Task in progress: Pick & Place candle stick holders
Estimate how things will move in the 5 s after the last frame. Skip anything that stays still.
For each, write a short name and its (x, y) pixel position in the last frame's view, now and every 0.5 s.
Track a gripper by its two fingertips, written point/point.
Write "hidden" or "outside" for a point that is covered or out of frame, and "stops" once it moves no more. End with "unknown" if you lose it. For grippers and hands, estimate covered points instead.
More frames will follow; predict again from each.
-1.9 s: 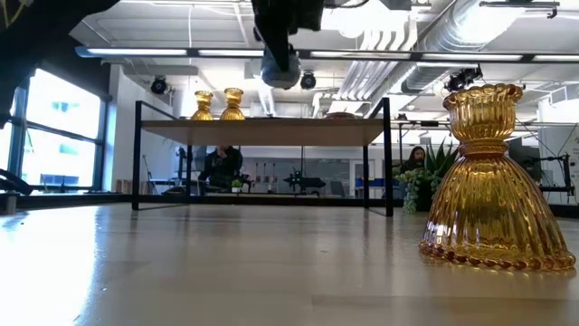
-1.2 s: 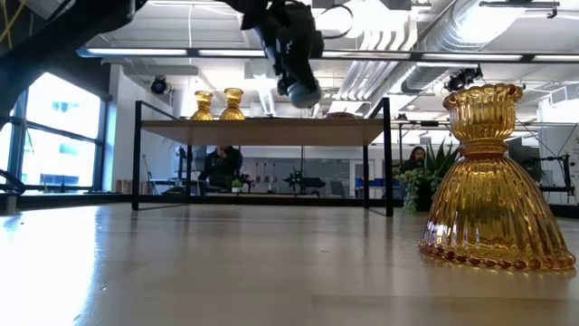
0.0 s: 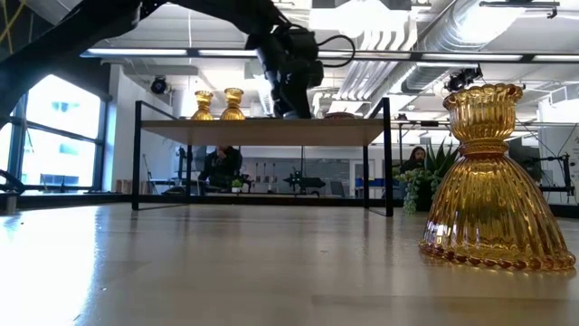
robot's left gripper: (303, 130)/(308, 118) (306, 128)/(312, 118) (313, 85)/(318, 70) outside outside outside outside outside outside outside (247, 6)/outside
robot's right gripper: outside outside outside outside outside outside outside/(538, 73) (493, 162)/(480, 143) (450, 164)/(453, 150) (443, 148)/(447, 138) (443, 138)/(444, 132)

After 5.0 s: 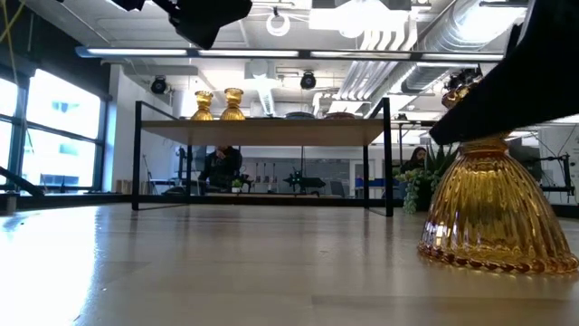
amber ribbed glass candlestick holder: (495, 180) (461, 47) hidden hidden hidden hidden hidden (289, 2) hidden hidden (213, 34)
robot's left gripper: (247, 6)/outside (247, 28)/outside outside outside outside outside outside outside outside outside outside
robot's right gripper: (443, 138)/(444, 132) (427, 2)/(424, 18) outside outside outside outside outside outside outside outside outside

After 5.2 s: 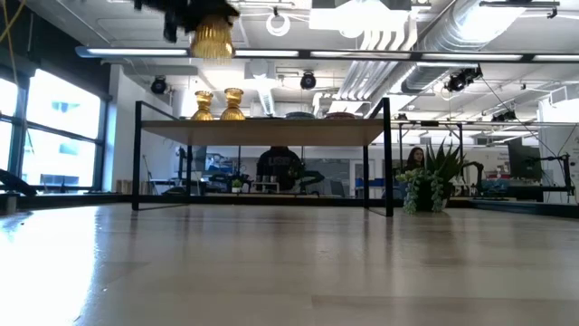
amber ribbed glass candlestick holder: (213, 34) (202, 83) (202, 94) (204, 101) stops
robot's left gripper: (235, 13)/(240, 6) (220, 67)/(226, 62) (215, 84)/(221, 80) (215, 98)/(225, 93) (219, 75)/(228, 67) (208, 28)/(213, 14) outside outside outside outside outside

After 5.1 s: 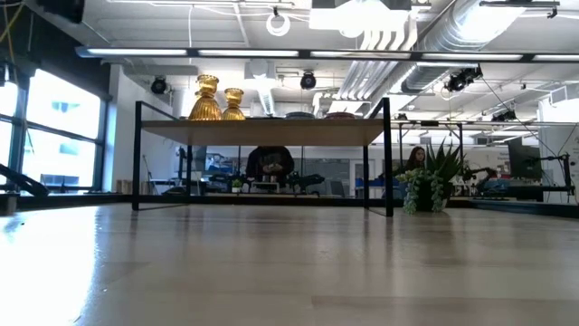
robot's left gripper: outside (32, 56)/outside outside outside outside outside outside outside outside outside outside

